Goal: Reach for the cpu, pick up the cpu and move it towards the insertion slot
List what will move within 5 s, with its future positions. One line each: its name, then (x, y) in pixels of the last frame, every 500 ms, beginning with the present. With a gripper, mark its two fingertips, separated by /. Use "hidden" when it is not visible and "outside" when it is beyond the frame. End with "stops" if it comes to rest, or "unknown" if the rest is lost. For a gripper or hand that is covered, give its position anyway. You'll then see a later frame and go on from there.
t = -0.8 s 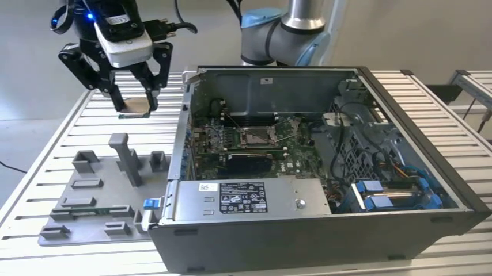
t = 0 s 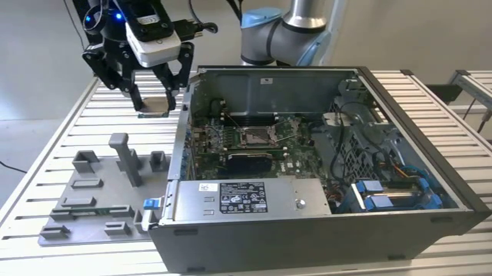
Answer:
square CPU chip: (155, 106) (165, 106) (176, 106) (186, 106) (199, 105) (212, 105) (227, 105) (241, 104) (252, 104) (261, 104) (270, 103)
black two-finger gripper: (139, 109)/(172, 108) (150, 108)/(182, 108) (160, 108)/(193, 108) (171, 108)/(203, 108) (182, 108)/(215, 108) (196, 108)/(228, 107) (210, 107)/(243, 107) (225, 107)/(257, 107) (236, 107)/(268, 106) (245, 107)/(277, 106) (254, 107)/(286, 106)

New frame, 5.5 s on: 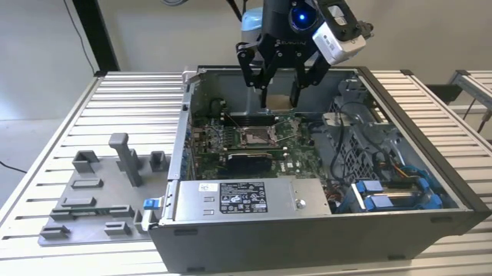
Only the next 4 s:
square CPU chip: (279, 103) (277, 98) (275, 94) (274, 89) (272, 84) (270, 80) (268, 77) (267, 74) (266, 72)
black two-finger gripper: (263, 107)/(294, 106) (262, 102)/(292, 101) (260, 97)/(290, 96) (259, 92)/(288, 91) (258, 87)/(286, 87) (256, 83)/(284, 82) (255, 80)/(282, 79) (254, 77)/(280, 77) (252, 74)/(279, 74)

